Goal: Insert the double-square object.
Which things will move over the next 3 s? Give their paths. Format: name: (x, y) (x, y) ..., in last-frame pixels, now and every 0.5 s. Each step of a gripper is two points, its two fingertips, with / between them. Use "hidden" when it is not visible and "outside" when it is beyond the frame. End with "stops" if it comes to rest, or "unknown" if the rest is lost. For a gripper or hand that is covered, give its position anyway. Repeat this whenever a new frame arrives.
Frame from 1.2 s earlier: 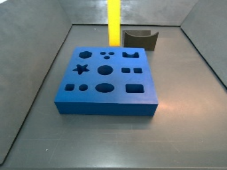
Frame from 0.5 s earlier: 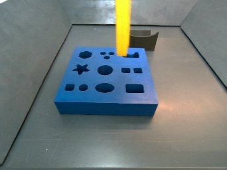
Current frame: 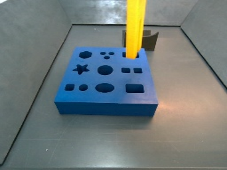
yellow double-square peg: (136, 15) (135, 22) (131, 35) (133, 35) (141, 34) (146, 36) (140, 39)
gripper: outside (146, 0)/outside (137, 20)/(126, 14) (137, 20)/(131, 14) (146, 18)/(142, 12) (149, 18)/(147, 12) (142, 25)/(140, 18)

